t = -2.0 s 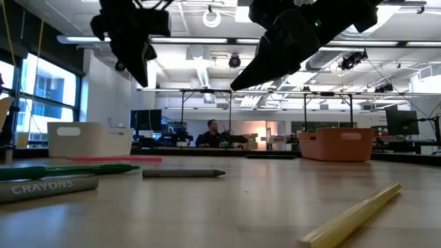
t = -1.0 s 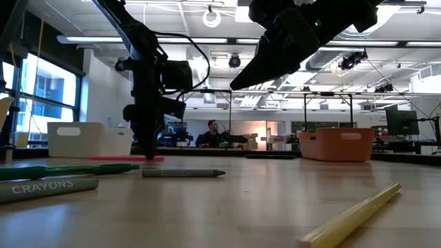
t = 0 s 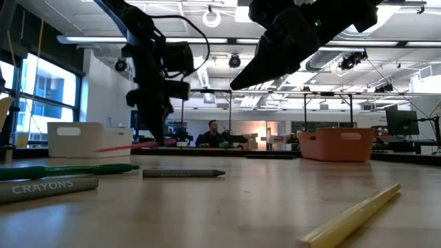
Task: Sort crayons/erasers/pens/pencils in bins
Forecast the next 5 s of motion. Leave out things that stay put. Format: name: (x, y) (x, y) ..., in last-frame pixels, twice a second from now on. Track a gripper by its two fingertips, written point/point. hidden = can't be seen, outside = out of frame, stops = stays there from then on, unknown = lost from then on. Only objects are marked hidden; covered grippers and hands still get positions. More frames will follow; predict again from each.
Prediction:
pink pencil: (135, 146) (123, 112) (107, 115) (95, 130) (95, 130) hidden hidden hidden hidden hidden hidden
robot's left gripper: (164, 143)/(164, 143) (150, 106)/(150, 106) (128, 106)/(128, 106) (119, 126)/(119, 126) (118, 125)/(120, 126) (129, 109)/(130, 109) (170, 39)/(170, 39) (148, 9)/(148, 9) (145, 14)/(145, 14) (142, 15)/(142, 15) (142, 22)/(142, 22)
robot's right gripper: (232, 87)/(232, 87) (232, 87)/(232, 87) (232, 87)/(232, 87) (233, 88)/(233, 88) (234, 88)/(234, 88) (234, 88)/(234, 88) (231, 85)/(231, 85) (228, 78)/(228, 78) (234, 72)/(235, 79) (220, 129)/(220, 133) (211, 173)/(210, 170)

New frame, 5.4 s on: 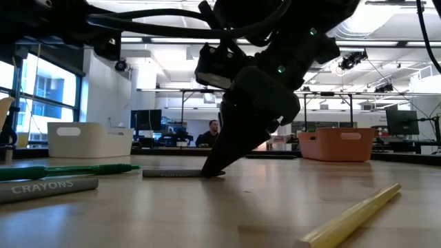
dark grey crayon: (183, 174) (185, 172) (205, 171) (240, 165) (279, 129) (308, 104) hidden hidden hidden hidden hidden
robot's left gripper: (134, 22)/(134, 22) (134, 26)/(133, 26) (141, 48)/(141, 48) stops
robot's right gripper: (212, 183)/(212, 181) (221, 190)/(221, 189) (227, 173)/(227, 173) (259, 167)/(260, 167) (276, 123)/(278, 123) (319, 99)/(321, 99) (329, 119)/(330, 119) (335, 139)/(336, 139) (341, 139)/(347, 138) (312, 102)/(312, 102) (287, 78)/(287, 78)

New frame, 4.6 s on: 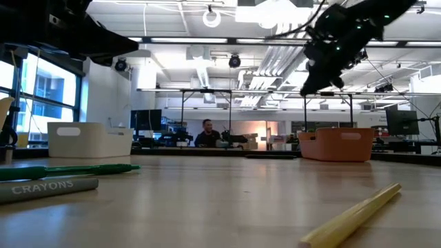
green pen: (65, 171) (65, 171) (65, 171) (65, 171) (65, 171) (65, 171) (64, 171) (62, 171) (63, 169) (77, 169) (91, 169)
robot's left gripper: (141, 46)/(141, 46) (140, 46)/(140, 46) (145, 46)/(145, 46) (154, 72)/(154, 72) (151, 90)/(151, 88) (156, 112)/(159, 107) (127, 154)/(129, 157) (119, 169)/(120, 172) (126, 176)/(125, 177) (172, 140)/(172, 140) (122, 41)/(122, 41)
robot's right gripper: (302, 96)/(302, 96) (287, 76)/(287, 76) (290, 53)/(290, 53) (289, 64)/(289, 64) stops

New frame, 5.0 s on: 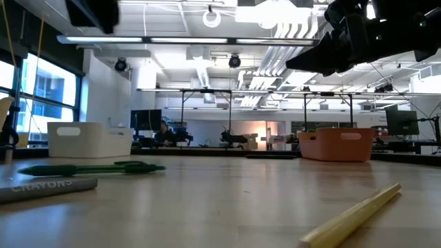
green pen: (91, 169) (90, 168) (90, 168) (92, 168) (94, 168) (103, 153) (124, 96) hidden hidden hidden hidden
robot's left gripper: (122, 41)/(122, 41) (140, 104)/(140, 102) (146, 146)/(148, 144) (99, 158)/(96, 157) (82, 175)/(79, 176) (81, 181)/(81, 181) (104, 85)/(104, 84) outside outside outside outside

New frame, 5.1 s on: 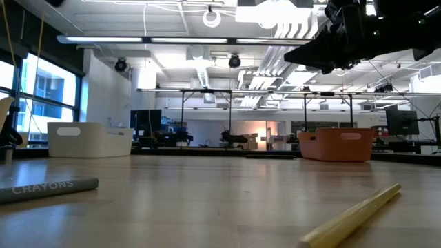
yellow pencil: (350, 219) (350, 219) (350, 219) (350, 219) (345, 215) (318, 195) (291, 174) (270, 127) (253, 63) (237, 21) (237, 6)
robot's left gripper: outside outside (172, 39)/(172, 39) (173, 50)/(173, 50) (173, 51)/(173, 51) (173, 52)/(173, 52) (179, 58)/(179, 58) (180, 58)/(180, 58) (183, 51)/(183, 51) (212, 20)/(209, 7) outside
robot's right gripper: (284, 58)/(284, 58) (280, 39)/(280, 39) (279, 79)/(278, 81) (369, 146)/(341, 148) (409, 181)/(376, 177) (410, 218)/(391, 212) (386, 191)/(385, 190) (339, 168)/(339, 168) (276, 90)/(276, 90) (244, 46)/(244, 47) (247, 36)/(247, 36)

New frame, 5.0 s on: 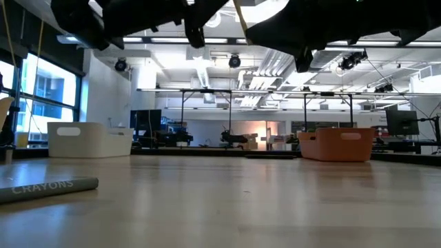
yellow pencil: (237, 6) (235, 4) (231, 0) (176, 41) (122, 88) (103, 118) hidden hidden hidden hidden hidden
robot's left gripper: outside outside outside (189, 21)/(189, 21) (143, 79)/(143, 79) (123, 111)/(123, 111) (113, 130)/(113, 130) (111, 134)/(113, 134) (120, 108)/(121, 109) (161, 69)/(161, 69) (154, 71)/(154, 71)
robot's right gripper: (247, 36)/(247, 36) (247, 34)/(247, 34) (248, 42)/(249, 50) (249, 74)/(251, 77) (250, 99)/(250, 99) (251, 97)/(251, 97) (250, 93)/(250, 93) (250, 92)/(250, 92) (250, 92)/(250, 92) (250, 92)/(250, 92) (250, 101)/(250, 101)

